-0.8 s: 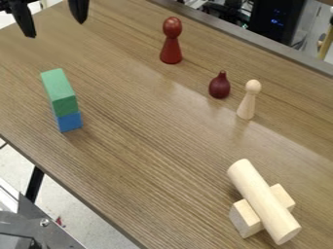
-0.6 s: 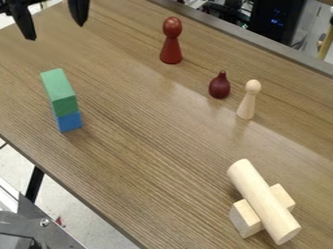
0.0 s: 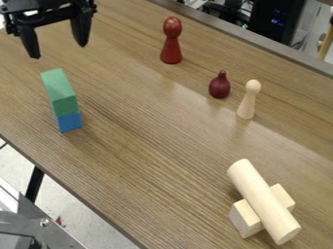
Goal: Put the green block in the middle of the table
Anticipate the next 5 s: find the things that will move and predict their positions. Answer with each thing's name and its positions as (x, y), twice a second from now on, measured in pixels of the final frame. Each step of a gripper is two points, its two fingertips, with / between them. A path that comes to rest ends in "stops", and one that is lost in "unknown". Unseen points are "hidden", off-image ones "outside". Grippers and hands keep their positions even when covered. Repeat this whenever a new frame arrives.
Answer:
green block: (60, 93) (60, 93) (60, 93) (60, 93) (60, 93) (60, 93) (60, 93) (60, 91) (62, 88) (64, 89) (86, 90)
black robot gripper: (35, 58)/(83, 46) (32, 70)/(78, 60) (23, 83)/(70, 75) (23, 88)/(70, 80) (28, 88)/(74, 79) (31, 91)/(76, 81) (35, 98)/(79, 89) (39, 100)/(79, 91) (42, 99)/(77, 89) (46, 102)/(78, 91) (67, 104)/(102, 96)

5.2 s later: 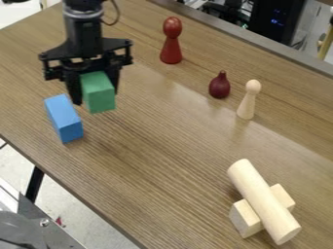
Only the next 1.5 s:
green block: (96, 89) (133, 98) (164, 112) (192, 101)
black robot gripper: (78, 104)/(113, 96) (114, 111)/(149, 105) (147, 119)/(178, 116) (176, 102)/(205, 100)

